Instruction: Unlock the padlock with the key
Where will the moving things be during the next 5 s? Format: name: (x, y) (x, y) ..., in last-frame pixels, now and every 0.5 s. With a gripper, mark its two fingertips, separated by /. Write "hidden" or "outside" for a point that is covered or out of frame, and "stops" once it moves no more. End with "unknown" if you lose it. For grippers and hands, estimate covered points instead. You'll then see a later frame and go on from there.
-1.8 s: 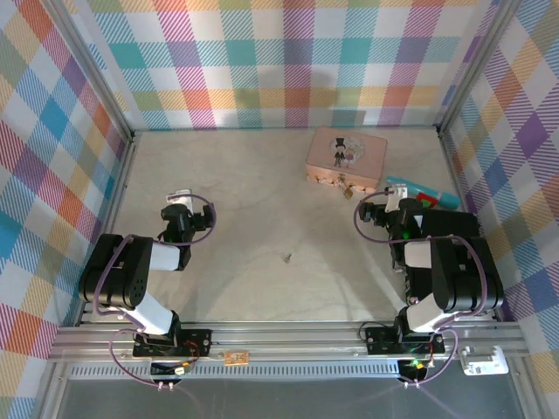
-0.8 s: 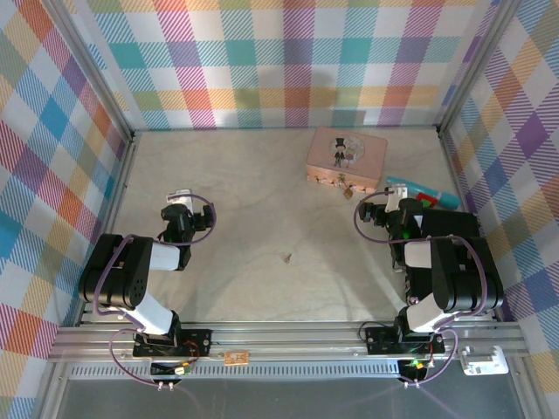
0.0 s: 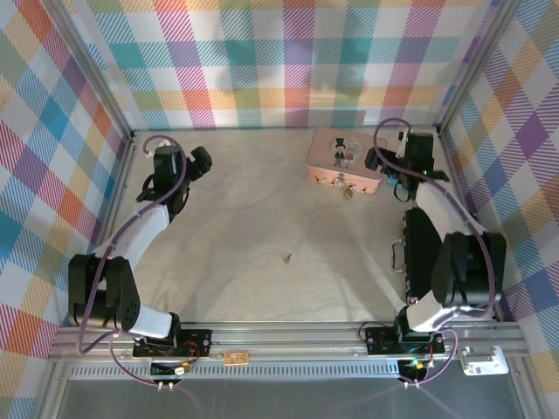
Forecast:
pink toy suitcase: (347, 161) (344, 161) (324, 162) (270, 166) stops
brass padlock: (348, 192) (345, 192) (329, 193) (285, 198) stops
robot's left gripper: (175, 170)/(201, 155) (208, 200)/(231, 183) (213, 203)/(235, 185) (222, 212)/(244, 195) (219, 211)/(241, 193) (217, 211)/(238, 191) (211, 216)/(232, 195) (210, 217)/(231, 197) (209, 217)/(230, 196) (210, 215)/(231, 194) (223, 210)/(242, 190)
robot's right gripper: (373, 157)/(401, 166) (368, 159)/(389, 169) (347, 164)/(361, 168) (292, 160)/(310, 161) (308, 170)/(328, 169) (289, 252)/(305, 250) (280, 257)/(292, 255) (287, 260)/(297, 258) (283, 262)/(294, 260) (290, 260)/(291, 260) (306, 243)/(307, 243)

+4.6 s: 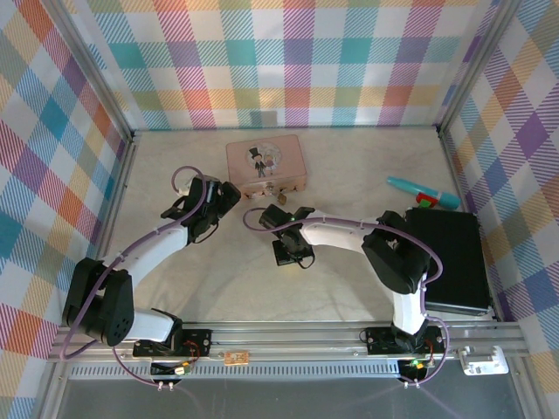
robot's left gripper: (211, 214)/(232, 193) (229, 209)/(247, 190) (274, 222)/(284, 200) (292, 209)/(293, 184) (295, 207)/(294, 186) (296, 209)/(294, 189) (248, 218)/(250, 197) (212, 221)/(220, 201) (210, 222)/(219, 201) (209, 222)/(219, 201) (216, 223)/(225, 203)
robot's right gripper: (290, 259)/(290, 259) (310, 234)/(310, 233) (307, 211)/(307, 211) (300, 203)/(300, 202) (297, 202)/(298, 202) (298, 204)/(298, 204) (290, 217)/(299, 216) (269, 213)/(285, 212) (275, 215)/(286, 215) (281, 215)/(281, 215) (296, 216)/(297, 216)

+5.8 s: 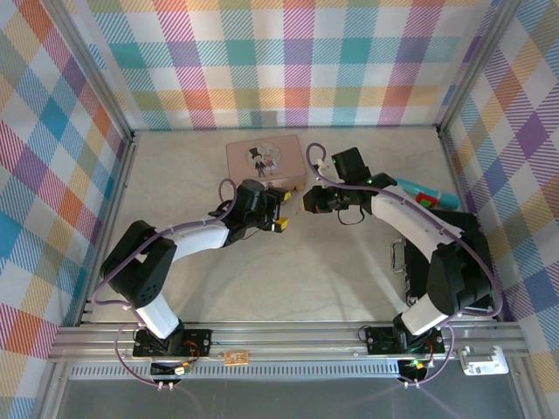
small silver key: (300, 209) (296, 208) (295, 206) (292, 204) (286, 198) (286, 191) (285, 185) (285, 185) (281, 185) (272, 183) (279, 189)
robot's left gripper: (287, 218)/(289, 197) (297, 212)/(296, 193) (297, 208)/(296, 198) (296, 204)/(296, 204) (284, 180)/(284, 180) (287, 169)/(287, 168) (287, 170)/(288, 170) (286, 173)/(286, 172) (287, 174)/(287, 174) (253, 177)/(261, 163) (271, 190)/(278, 182)
robot's right gripper: (302, 206)/(303, 206) (298, 205)/(299, 205) (298, 203)/(298, 203) (298, 203)/(300, 203) (297, 201)/(306, 203) (291, 190)/(295, 192) (287, 187)/(289, 188) (286, 188)/(288, 191) (285, 189)/(285, 189) (288, 195)/(289, 195) (289, 192)/(289, 192)

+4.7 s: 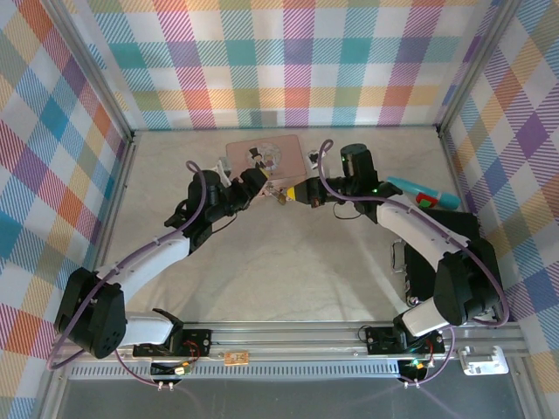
small silver key: (268, 182) (286, 195) (287, 196) (286, 194) (288, 182) (289, 182) (289, 182) (288, 182) (288, 182) (301, 187) (317, 193)
robot's left gripper: (259, 187)/(267, 175) (277, 192)/(284, 184) (287, 187)/(288, 185) (285, 183)/(285, 183) (289, 173)/(289, 173) (289, 173)/(289, 173) (288, 172)/(288, 172) (286, 172)/(286, 172) (287, 173)/(287, 173) (278, 178)/(288, 170) (264, 205)/(280, 196)
robot's right gripper: (289, 192)/(289, 192) (289, 193)/(289, 193) (289, 192)/(289, 192) (297, 192)/(302, 192) (299, 187)/(303, 190) (292, 184)/(294, 186) (292, 185)/(292, 185) (291, 183)/(292, 184) (291, 182)/(292, 183) (292, 183)/(292, 183) (329, 194)/(330, 194)

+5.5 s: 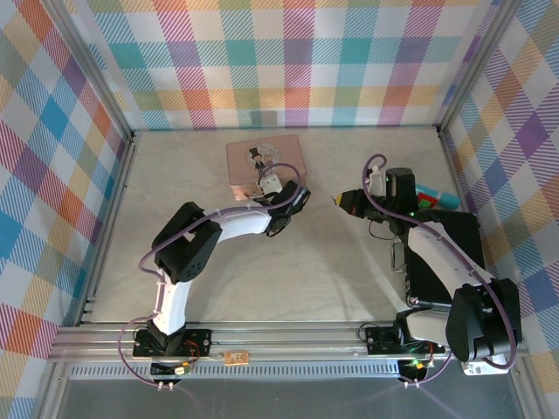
small silver key: (334, 200) (332, 202) (330, 204) (328, 205) (323, 209) (316, 206) (309, 203) (304, 201) stops
robot's left gripper: (273, 205)/(291, 197) (272, 202)/(284, 196) (277, 197)/(280, 195) (279, 203)/(281, 201) (289, 202)/(290, 200) (295, 195)/(296, 194) stops
robot's right gripper: (338, 200)/(339, 200) (334, 202)/(335, 202) (335, 204)/(335, 205) (332, 205)/(332, 205) (326, 211)/(327, 211) (315, 218)/(315, 218) (310, 207)/(310, 207) (309, 202)/(309, 202) (306, 202)/(306, 202) stops

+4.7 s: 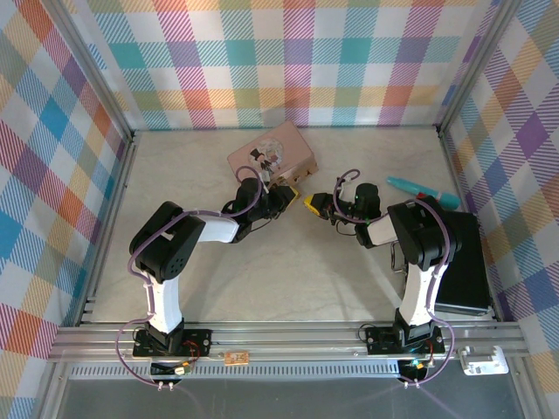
brass padlock: (293, 190) (292, 190) (290, 190) (288, 190) (293, 190) hidden hidden hidden (279, 206) stops
small silver key: (302, 200) (301, 198) (300, 198) (300, 200) (304, 204) (311, 211) (305, 204) (299, 197) (295, 188) stops
robot's left gripper: (296, 195)/(297, 193) (295, 195)/(296, 193) (292, 194)/(293, 193) (292, 198)/(293, 196) (293, 196)/(294, 195) (281, 202)/(282, 201) (276, 211)/(285, 202) (273, 199)/(280, 186) (283, 193)/(288, 182) (286, 188)/(289, 180) (287, 182)/(288, 182)
robot's right gripper: (305, 200)/(305, 201) (305, 200)/(305, 200) (302, 199)/(302, 199) (305, 201)/(305, 202) (307, 204)/(307, 204) (316, 213)/(316, 213) (315, 199)/(315, 200) (305, 197)/(305, 197) (299, 188)/(299, 188) (296, 188)/(296, 188) (295, 190)/(295, 190)

